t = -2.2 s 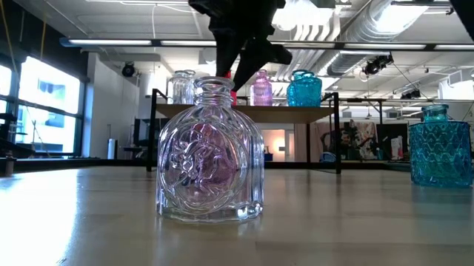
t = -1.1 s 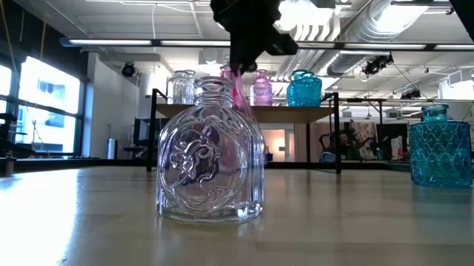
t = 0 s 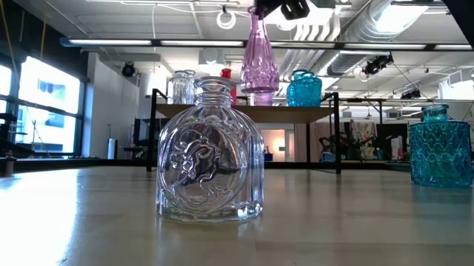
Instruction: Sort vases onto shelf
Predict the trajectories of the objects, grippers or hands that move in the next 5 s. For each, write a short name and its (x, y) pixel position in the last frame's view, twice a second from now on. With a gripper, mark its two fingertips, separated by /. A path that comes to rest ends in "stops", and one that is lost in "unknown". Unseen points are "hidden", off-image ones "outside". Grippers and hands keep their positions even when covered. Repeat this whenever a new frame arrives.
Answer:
tall pink glass vase: (260, 54) (260, 61) (269, 72) (268, 73) (265, 75) (265, 79) stops
robot's left gripper: outside outside (135, 6)/(133, 2) (138, 14)/(138, 10) (143, 14)/(144, 10) stops
robot's right gripper: (260, 17)/(260, 17) (263, 29)/(263, 29) (273, 42)/(273, 42) (272, 45)/(272, 45) (268, 48)/(268, 48) (267, 53)/(267, 53) (268, 55)/(268, 55) (269, 57)/(270, 58) stops

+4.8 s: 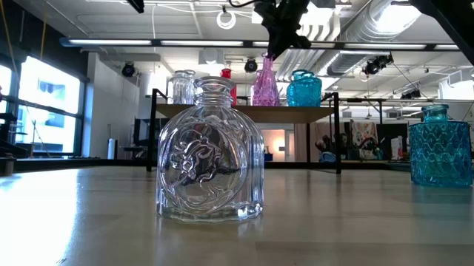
robot's right gripper: (270, 59)/(271, 60) (271, 60)/(271, 61) (268, 60)/(269, 60) (268, 62)/(269, 63) (268, 62)/(269, 63) (267, 62)/(270, 64) (264, 58)/(270, 62) (265, 49)/(271, 54) (267, 26)/(272, 32) (257, 4)/(262, 12) outside

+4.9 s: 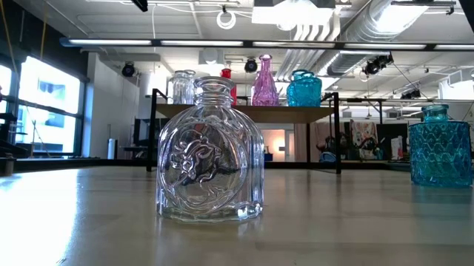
robot's left gripper: (147, 12)/(147, 8) (153, 9)/(154, 5) outside outside outside outside (35, 24)/(18, 14) (7, 50)/outside outside outside outside

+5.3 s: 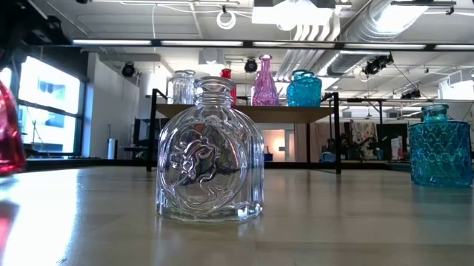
red ribbed glass vase: (0, 124) (56, 74) (123, 65) (157, 70) (168, 78) (184, 74) (190, 71) (197, 65) (205, 59) (211, 55) (216, 51)
robot's left gripper: outside (61, 45)/(59, 43) (123, 38)/(123, 37) (154, 50)/(154, 49) (162, 60)/(162, 59) (178, 56)/(178, 56) (182, 55)/(183, 54) (186, 54)/(186, 53) (192, 44)/(192, 43) (198, 38)/(198, 37) (202, 34)/(202, 33)
robot's right gripper: outside outside outside outside outside outside/(277, 0) (268, 11)/(269, 18) outside/(249, 12) outside/(228, 7) (202, 3)/(211, 15) (197, 20)/(208, 30)

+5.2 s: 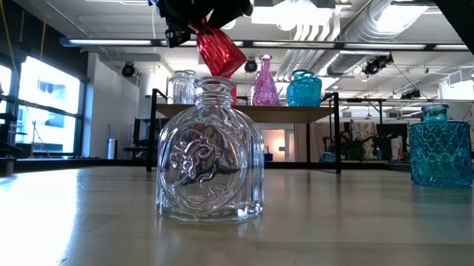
red ribbed glass vase: (218, 50) (219, 50) (219, 50) (218, 50) (221, 51) (235, 46) (247, 35) (258, 33) (260, 40) (252, 44) (245, 47)
robot's left gripper: (203, 33)/(203, 32) (204, 33)/(204, 32) (205, 33)/(205, 31) (205, 33)/(206, 30) (205, 32)/(205, 23) (192, 23)/(193, 14) (185, 12)/(186, 3) (185, 13)/(186, 4) (186, 18)/(187, 9) (186, 23)/(188, 14) (186, 23)/(188, 14)
robot's right gripper: (196, 24)/(207, 33) (201, 29)/(206, 32) (204, 30)/(207, 32) (204, 30)/(208, 33) (206, 32)/(210, 35) (219, 27)/(223, 30) (238, 10)/(241, 12) (243, 18)/(245, 20) (257, 19)/(259, 22) (257, 14)/(259, 17) (249, 23)/(252, 26)

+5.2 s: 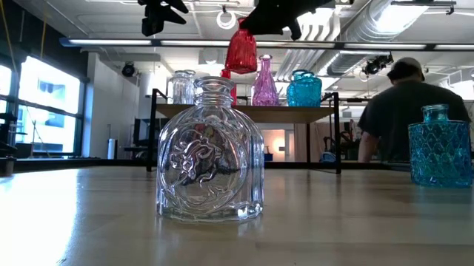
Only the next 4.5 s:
red ribbed glass vase: (241, 48) (229, 61) (228, 68) (228, 73) (228, 79) (227, 83) (225, 86) (229, 86) stops
robot's right gripper: (242, 27)/(245, 30) (229, 39)/(233, 42) (222, 51)/(226, 52) (224, 55)/(229, 57) (226, 62)/(230, 63) (224, 68)/(229, 69) (222, 70)/(228, 72) (219, 65)/(230, 69) (226, 49)/(236, 54) (227, 47)/(237, 52)

